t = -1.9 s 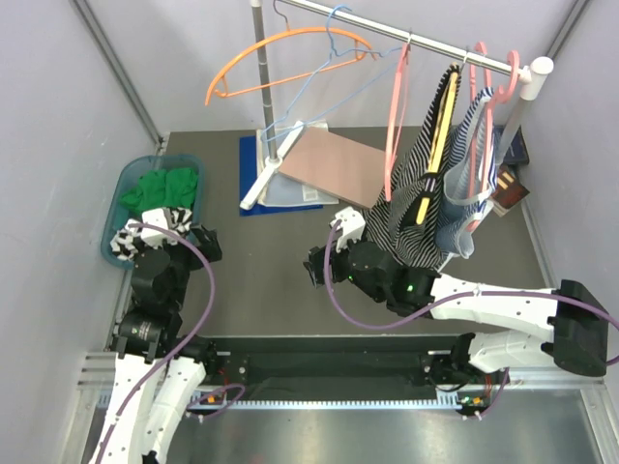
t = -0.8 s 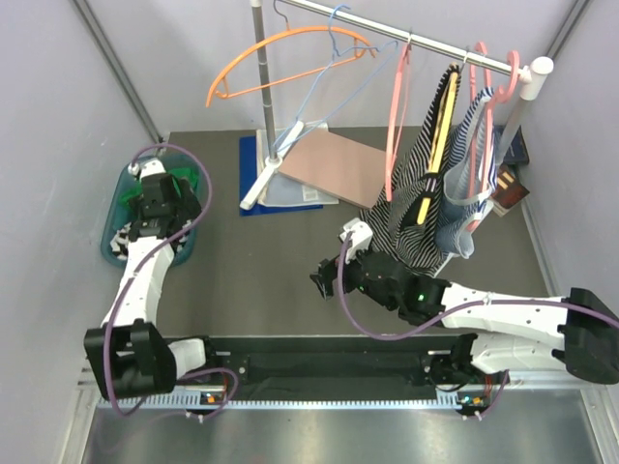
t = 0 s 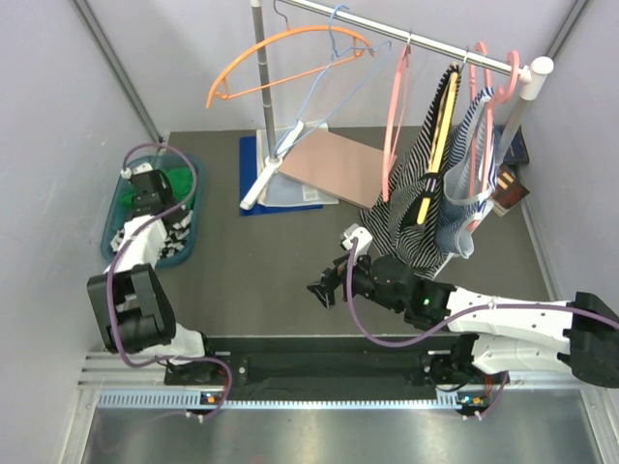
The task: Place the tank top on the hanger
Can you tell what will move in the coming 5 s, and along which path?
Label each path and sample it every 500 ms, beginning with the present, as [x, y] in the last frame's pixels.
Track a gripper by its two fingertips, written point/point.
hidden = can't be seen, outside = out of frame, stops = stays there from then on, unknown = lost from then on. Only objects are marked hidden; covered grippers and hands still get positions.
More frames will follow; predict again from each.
black and white striped tank top: [152, 234] [187, 174] [248, 217] [261, 255] [265, 269] [266, 266] [297, 255] [303, 256] stops
robot's left gripper: [175, 215]/[175, 215] [144, 139]/[144, 139] [202, 163]/[202, 163] [241, 232]/[241, 232] [227, 240]/[227, 240] [237, 234]/[237, 234] [261, 200]/[263, 200] [248, 247]/[279, 246] [240, 256]/[265, 249] [239, 271]/[258, 263] [252, 265]/[260, 261]
robot's right gripper: [308, 284]/[333, 262] [314, 285]/[340, 264] [323, 281]/[351, 262] [310, 288]/[339, 270] [284, 292]/[312, 275] [291, 271]/[292, 271] [325, 253]/[326, 253] [341, 285]/[367, 275] [317, 282]/[345, 268] [301, 258]/[330, 244] [296, 257]/[325, 244]

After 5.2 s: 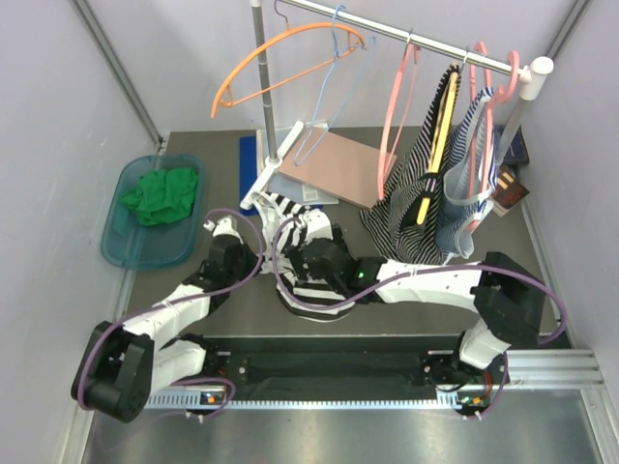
black and white striped tank top: [305, 258] [308, 255] [308, 259] [309, 264] [310, 266] [313, 274] [313, 275] [306, 269] [297, 260] [295, 257] [294, 254]
robot's left gripper: [260, 260]/[260, 260] [281, 244]/[281, 244] [290, 251]/[290, 251] [294, 254]/[294, 254] [280, 255]/[299, 250] [254, 257]/[277, 250] [243, 275]/[262, 270] [250, 278]/[250, 278] [247, 260]/[247, 260] [245, 237]/[245, 237] [241, 240]/[241, 240]
robot's right gripper: [297, 262]/[325, 248] [285, 294]/[309, 271] [283, 279]/[308, 260] [288, 266]/[301, 257] [307, 268]/[308, 268] [344, 281]/[345, 281] [349, 283]/[349, 282] [342, 278]/[342, 278] [305, 247]/[306, 247] [279, 276]/[305, 250] [277, 252]/[309, 218]

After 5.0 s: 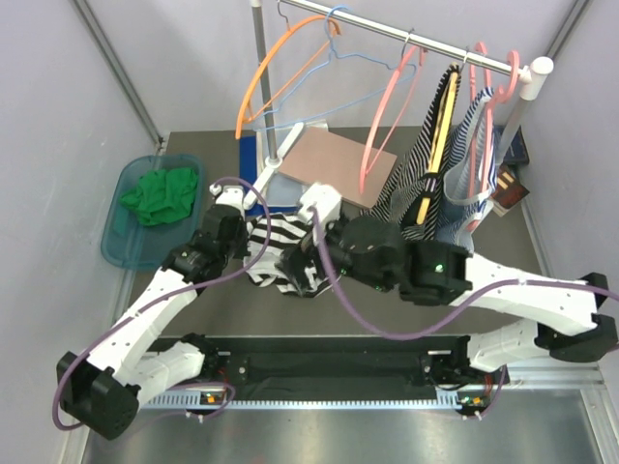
pink hanger with metal hook: [392, 113] [393, 114] [392, 113] [397, 111] [400, 104] [375, 138] [358, 216] [334, 277] [312, 287] [306, 283] [304, 280]
robot's left gripper: [241, 239]/[241, 239] [240, 241]/[240, 241] [242, 242]/[242, 242] [243, 242]/[243, 242] [244, 242]/[244, 242] [243, 242]/[243, 242] [235, 241]/[235, 241] [239, 235]/[239, 235] [230, 232]/[230, 232] [217, 234]/[217, 234] [214, 232]/[214, 232]
robot's right gripper: [276, 264]/[306, 228] [326, 119]/[378, 111] [349, 121]/[390, 118] [374, 127]/[378, 127] [385, 114]/[388, 113] [358, 165]/[362, 164] [369, 243]/[371, 241] [342, 303]/[344, 300] [318, 309]/[319, 306] stops

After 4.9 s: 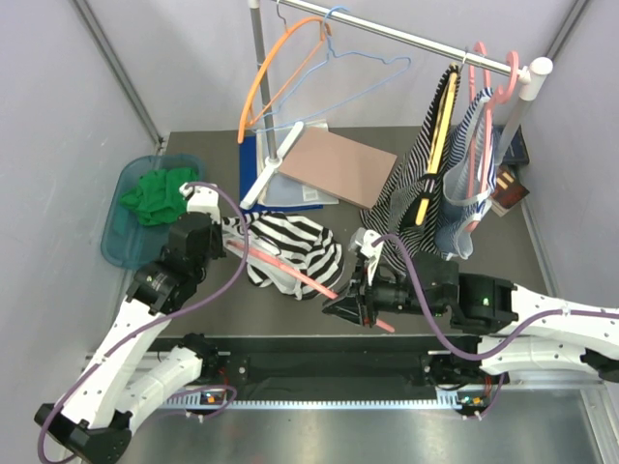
pink hanger with metal hook: [306, 281] [296, 276] [286, 260] [282, 246] [280, 247] [278, 248] [273, 246] [260, 245] [250, 247] stops
robot's left gripper: [214, 231]/[214, 231] [219, 230]/[219, 230] [230, 225]/[230, 225] [246, 225]/[247, 225] [234, 219]/[258, 228] [251, 210]/[269, 220] [262, 217]/[262, 218] [249, 218]/[249, 218] [239, 222]/[239, 222] stops
robot's right gripper: [321, 306]/[322, 304] [311, 301]/[312, 298] [294, 285]/[295, 283] [291, 269]/[292, 267] [288, 270]/[290, 268] [287, 273]/[288, 271] [284, 271]/[285, 269] [296, 259]/[318, 240] [324, 278]/[345, 269] [301, 281]/[316, 277] [289, 282]/[303, 279]

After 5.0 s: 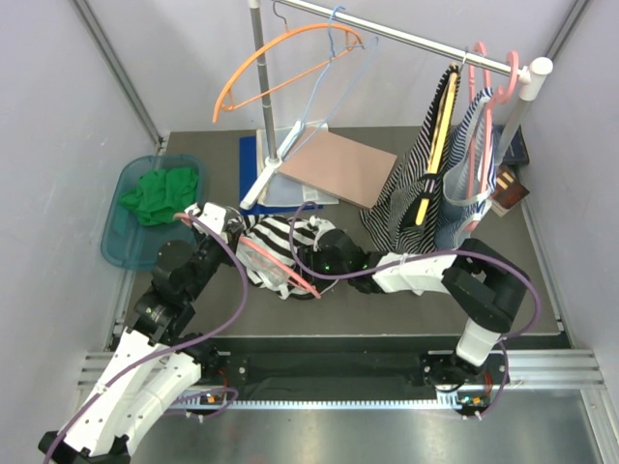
black and white striped tank top: [286, 255] [286, 255] [286, 256] [288, 258] [288, 258] [289, 259] [291, 260] [293, 259] [294, 260] [299, 255] [329, 247]
pink hanger with metal hook: [250, 247] [250, 247] [241, 243] [235, 239] [240, 237] [248, 240] [259, 245] [272, 253] [280, 261] [323, 256] [359, 212]
robot's left gripper: [241, 224]/[241, 224] [241, 225]/[241, 225] [230, 221]/[230, 221] [227, 216]/[227, 216] [236, 216]/[236, 216] [237, 218]/[237, 219] [252, 224]/[253, 224] [262, 229]/[262, 229] [273, 236]/[274, 236] [256, 221]/[284, 243] [241, 215]/[272, 234]
robot's right gripper: [289, 282]/[303, 279] [294, 283]/[295, 283] [317, 286]/[317, 286] [334, 287]/[334, 287] [319, 265]/[320, 265] [272, 258]/[273, 258] [269, 261]/[297, 242] [295, 281]/[318, 260] [293, 283]/[294, 281] [319, 273]/[322, 271] [349, 229]/[353, 229]

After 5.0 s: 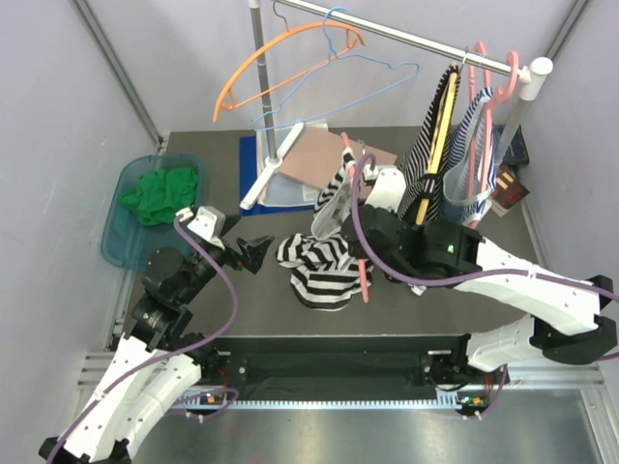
black and white striped tank top: [327, 249] [358, 207] [381, 179] [389, 181] [385, 188] [385, 180] [384, 172] [383, 176] [385, 174] [391, 173] [392, 172]
pink hanger with metal hook: [357, 215] [387, 162] [411, 135] [418, 134] [410, 152] [412, 139] [408, 126] [406, 135] [411, 131] [423, 124] [422, 124]
robot's right gripper: [349, 229]/[353, 229] [373, 174]/[377, 175] [398, 147]/[402, 148] [404, 147]/[408, 147] [396, 173]/[400, 173] [404, 155]/[408, 155] [398, 136]/[402, 136] [395, 144]/[399, 144] [401, 143]/[405, 143] [416, 127]/[420, 128] [410, 134]/[414, 135]

